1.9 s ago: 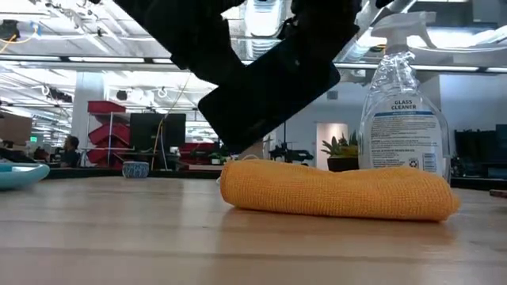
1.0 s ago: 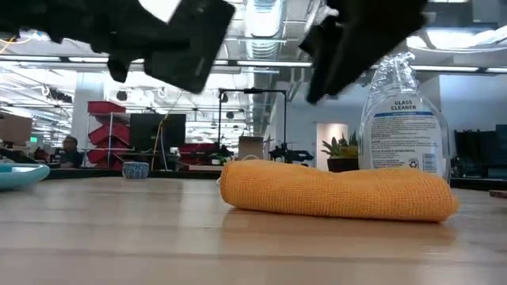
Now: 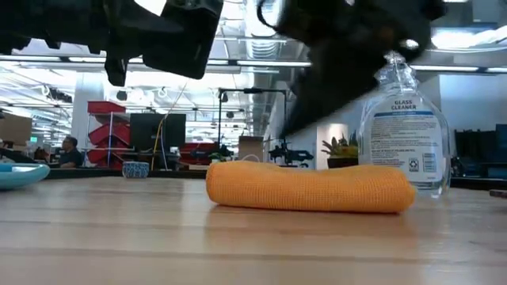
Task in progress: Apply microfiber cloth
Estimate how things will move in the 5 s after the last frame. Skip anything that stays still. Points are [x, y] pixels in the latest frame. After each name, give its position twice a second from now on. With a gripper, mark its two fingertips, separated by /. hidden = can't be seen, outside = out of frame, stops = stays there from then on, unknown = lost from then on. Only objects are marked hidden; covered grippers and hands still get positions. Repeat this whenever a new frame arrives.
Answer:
black smartphone: [184, 30] [182, 36] [182, 44] [182, 52] [182, 56] [182, 58] [182, 59] [182, 59] [182, 60] [181, 60] [184, 57]
orange microfiber cloth: [310, 187] [221, 184] stops
glass cleaner spray bottle: [404, 115] [404, 115] [404, 115] [404, 115] [401, 116] [391, 117] [384, 115] [396, 103] [402, 85] [393, 78] [384, 80]
left gripper: [184, 31]/[181, 30] [183, 36]/[180, 35] [182, 43]/[179, 42] [182, 51]/[179, 50] [183, 55]/[179, 54] [184, 57]/[181, 56] [184, 59]/[181, 58] [185, 59]/[181, 58] [184, 59]/[181, 58] [183, 59]/[180, 59] [185, 55]/[182, 54]
right gripper: [280, 136]/[286, 134] [198, 161]/[205, 158] [296, 110]/[295, 104] [394, 60]/[385, 51] [404, 51]/[413, 46] [367, 62]/[400, 62] [359, 59]/[386, 54] [375, 34]/[388, 27] outside outside outside

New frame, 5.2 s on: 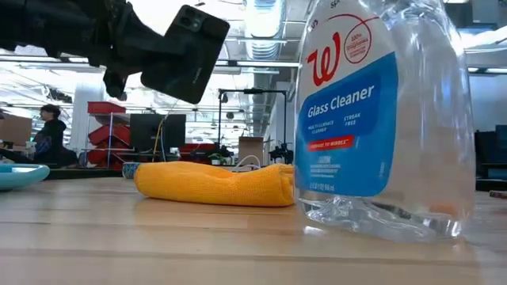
black smartphone: [185, 55] [188, 53] [188, 56] [189, 58] [217, 49] [262, 33] [307, 16] [295, 4] [293, 6] [278, 40] [275, 42]
glass cleaner spray bottle: [385, 79] [386, 79] [377, 80] [369, 80] [369, 81] [376, 81] [383, 81] [377, 82] [362, 85] [428, 83] [429, 84]
left gripper: [186, 52]/[183, 51] [189, 51]/[185, 51] [190, 54]/[187, 54] [192, 57]/[189, 57] [219, 48]/[216, 47] [263, 30]/[260, 30] [307, 13]/[304, 13] [295, 0]/[292, 0] [293, 2]/[290, 2] [276, 39]/[273, 38] [274, 40]/[270, 39]

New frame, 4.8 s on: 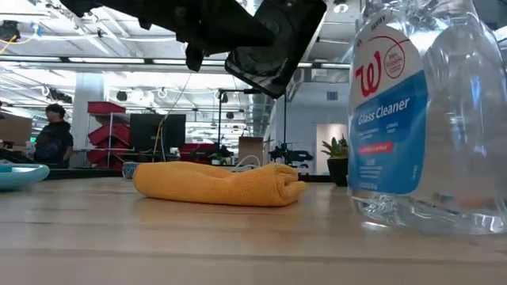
black smartphone: [275, 41] [275, 44] [273, 45] [245, 69] [217, 93] [189, 116] [180, 117] [172, 117] [183, 115] [194, 114] [201, 109]
orange microfiber cloth: [219, 184] [219, 184] [219, 184] [217, 183] [214, 181] [212, 179] [211, 179] [211, 179] [218, 180] [224, 182] [226, 183]
glass cleaner spray bottle: [433, 83] [424, 85] [398, 99] [386, 103] [373, 108] [360, 112] stops
left gripper: [274, 40]/[270, 39] [273, 41]/[269, 40] [271, 43]/[267, 42] [239, 73]/[237, 71] [207, 104]/[207, 100] [175, 135]/[177, 129] [169, 137]/[172, 131] [162, 139]/[166, 134] [171, 140]/[175, 135] [180, 141]/[184, 135] [187, 132]/[191, 126]
right gripper: outside outside [345, 13]/[360, 6] [341, 21]/[358, 13] [336, 29]/[356, 20] [331, 37]/[353, 27] [309, 74]/[317, 57] [286, 110]/[281, 86] [275, 97]/[264, 73] [264, 84]/[247, 60] [262, 85]/[249, 65]

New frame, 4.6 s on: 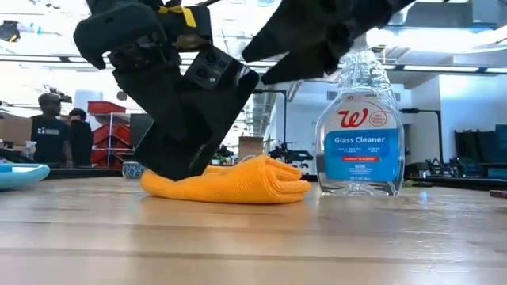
black smartphone: [196, 113] [203, 108] [209, 103] [210, 104] [203, 114] [196, 124] [190, 144] [193, 152] [200, 153] [188, 149] [183, 139]
orange microfiber cloth: [226, 182] [225, 183] [225, 183] [225, 184] [225, 184] [226, 184] [225, 184] [219, 183] [210, 182] [191, 182] [180, 183]
left gripper: [182, 142]/[186, 135] [188, 130]/[192, 124] [193, 119]/[198, 113] [194, 113]/[198, 108] [187, 118]/[192, 113] [181, 122]/[185, 118] [172, 141]/[176, 137] [174, 148]/[179, 144] [184, 149]/[189, 145] [171, 145]/[176, 141] [163, 144]/[168, 140]
right gripper: [262, 82]/[243, 58] [262, 85]/[251, 67] [261, 89]/[258, 75] [266, 102]/[269, 92] [279, 127]/[283, 120] [292, 153]/[298, 147] [307, 139]/[306, 133] [307, 130]/[303, 123] [295, 123]/[291, 115] [281, 113]/[277, 104] [274, 108]/[270, 97]

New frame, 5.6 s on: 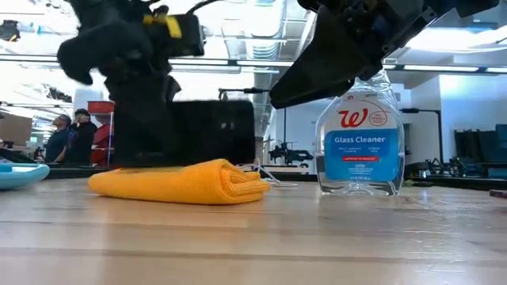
black smartphone: [185, 134] [177, 122] [186, 65] [189, 66] [194, 67] [198, 70] [197, 72] [174, 56] [160, 40] [156, 33] [147, 20]
left gripper: [164, 146]/[169, 142] [165, 143]/[170, 139] [181, 93]/[186, 84] [179, 89]/[185, 82] [153, 100]/[176, 65] [136, 108]/[162, 70] [143, 107]/[155, 89] [130, 80]/[137, 68] [120, 64]/[125, 55] [115, 61]/[119, 52] [103, 50]/[109, 42]
right gripper: [274, 108]/[269, 97] [269, 113]/[261, 101] [234, 45]/[244, 60] [238, 53]/[244, 58] [238, 57]/[243, 61] [229, 62]/[236, 63] [237, 62]/[241, 61] [237, 66]/[237, 53] [225, 56]/[224, 40] [232, 54]/[230, 37] [257, 68]/[253, 55]

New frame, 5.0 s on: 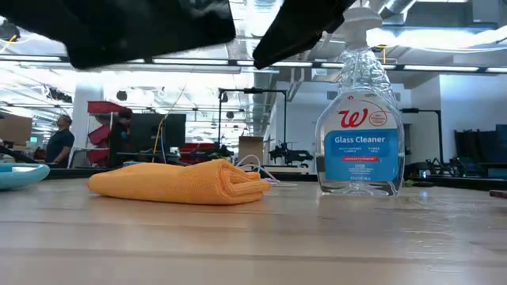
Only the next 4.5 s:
black smartphone: [147, 20] [143, 30] [142, 29] [153, 33] [170, 46] [176, 47] [178, 49] [169, 53] [153, 57] [137, 60]
left gripper: [103, 50]/[109, 42] [110, 49]/[106, 57] [113, 48]/[101, 62] [114, 51]/[103, 63] [116, 57]/[111, 66] [128, 71]/[125, 67] [138, 74]/[134, 67] [135, 72]/[130, 67] [124, 73]/[119, 67] [113, 73]/[109, 68]
right gripper: [257, 68]/[253, 55] [250, 53]/[248, 39] [227, 50]/[224, 35] [209, 52]/[206, 36] [202, 51]/[201, 36] [201, 54]/[201, 39] [202, 57]/[202, 43] [201, 56]/[201, 42] [198, 53]/[197, 37] [196, 49]/[193, 32]

